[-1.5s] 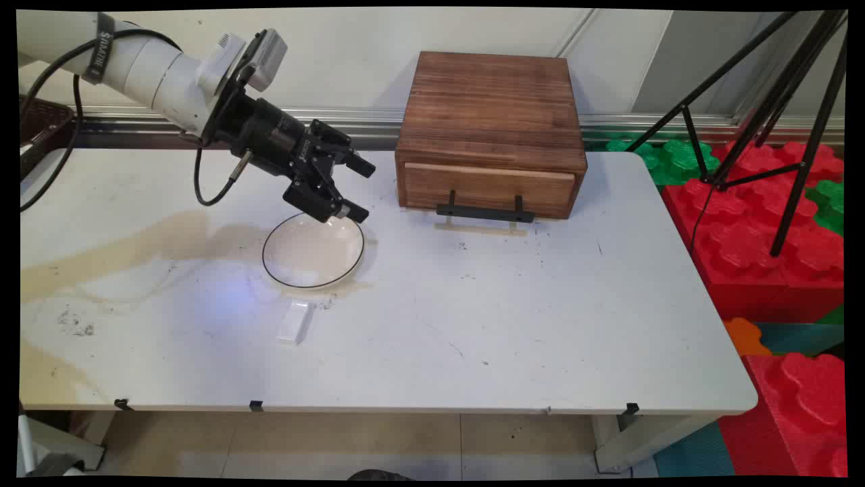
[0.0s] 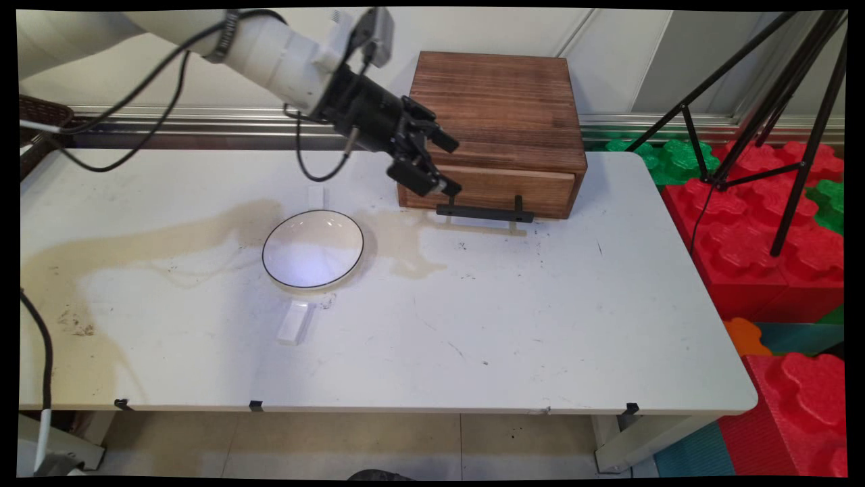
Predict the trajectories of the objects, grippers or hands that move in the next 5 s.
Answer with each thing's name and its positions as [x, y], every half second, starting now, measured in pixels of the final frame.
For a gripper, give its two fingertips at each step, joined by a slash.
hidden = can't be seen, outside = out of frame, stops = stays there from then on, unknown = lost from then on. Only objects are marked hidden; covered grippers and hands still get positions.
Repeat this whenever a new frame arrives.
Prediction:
wooden drawer with black handle: [488, 192] [488, 192] [488, 192] [488, 192] [488, 192] [488, 193] [488, 195] [488, 199] [488, 204] [489, 210] [489, 217]
black two-finger gripper: [457, 191]/[456, 146] [478, 207]/[477, 165] [488, 226]/[487, 183] [493, 236]/[492, 193] [492, 242]/[493, 200] [490, 249]/[493, 207] [490, 256]/[493, 213] [492, 264]/[494, 221] [495, 278]/[497, 234] [497, 296]/[500, 250] [499, 315]/[503, 267]

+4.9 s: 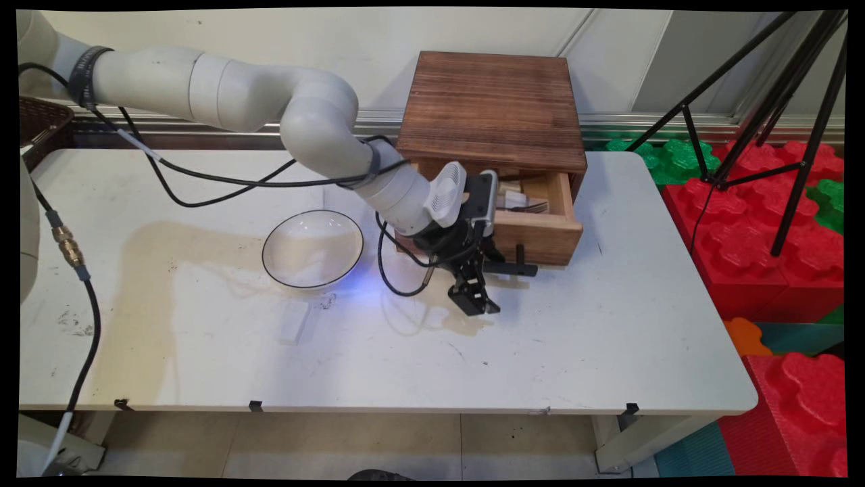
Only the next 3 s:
wooden drawer with black handle: [489, 215] [490, 222] [490, 230] [491, 237] [491, 242] [491, 246] [491, 249]
black two-finger gripper: [499, 310]/[503, 262] [498, 329]/[503, 279] [498, 349]/[504, 296] [497, 367]/[504, 312] [495, 379]/[504, 321] [493, 390]/[503, 330] [492, 396]/[503, 335]

